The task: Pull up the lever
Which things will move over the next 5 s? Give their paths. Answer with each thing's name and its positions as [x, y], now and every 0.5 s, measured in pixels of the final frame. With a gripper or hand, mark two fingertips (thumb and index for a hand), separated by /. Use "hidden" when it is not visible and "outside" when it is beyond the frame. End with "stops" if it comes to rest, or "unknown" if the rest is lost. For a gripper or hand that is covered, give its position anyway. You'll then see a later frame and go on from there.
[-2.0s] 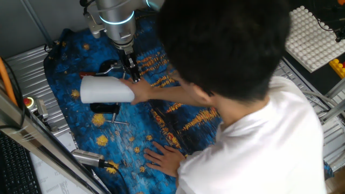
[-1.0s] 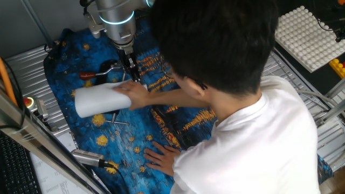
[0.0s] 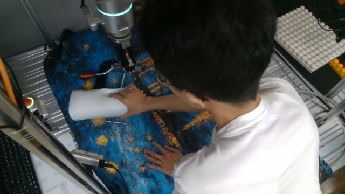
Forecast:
hand on the left: [121, 118]/[110, 95] [121, 119]/[112, 95] [163, 145]/[155, 123] [226, 182]/[221, 170] outside outside outside outside outside outside outside
gripper: [130, 74]/[127, 68] [126, 69]/[126, 69] [125, 68]/[125, 68] [125, 67]/[125, 67] [124, 67]/[124, 67] [123, 67]/[123, 67] [120, 68]/[120, 68] [115, 66]/[115, 66] [107, 66]/[107, 66] stops

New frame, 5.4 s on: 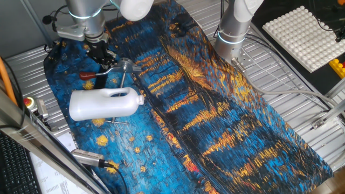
gripper: [106, 68]/[106, 68] [106, 68]/[106, 68] [105, 67]/[105, 67] [103, 63]/[100, 64] [103, 60]/[97, 65] [103, 63]/[98, 69] [103, 64]/[99, 70] [101, 63]/[99, 67] [101, 64]/[98, 67] [101, 64]/[99, 67] [99, 60]/[97, 66]

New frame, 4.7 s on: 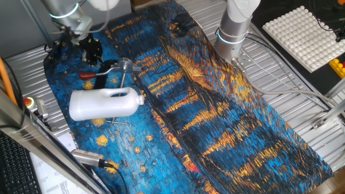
gripper: [101, 64]/[99, 67] [97, 59]/[95, 66] [89, 61]/[88, 68] [89, 64]/[87, 70] [88, 64]/[87, 71] [88, 65]/[87, 71] [87, 69]/[86, 72] [89, 70]/[88, 76] [89, 71]/[89, 78] stops

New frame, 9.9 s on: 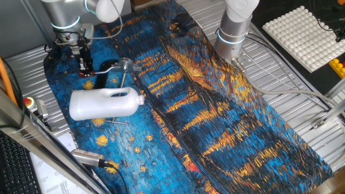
gripper: [92, 72]/[91, 77] [91, 72]/[91, 76] [92, 70]/[91, 75] [92, 69]/[91, 74] [92, 68]/[91, 73] stops

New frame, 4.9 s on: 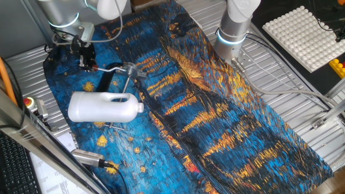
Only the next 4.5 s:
gripper: [94, 66]/[93, 71] [94, 65]/[93, 70] [93, 59]/[89, 68] [85, 53]/[81, 62] [78, 53]/[75, 59] [74, 53]/[71, 60] [75, 57]/[72, 63] [76, 59]/[73, 65] [77, 64]/[75, 68] [79, 66]/[78, 69]

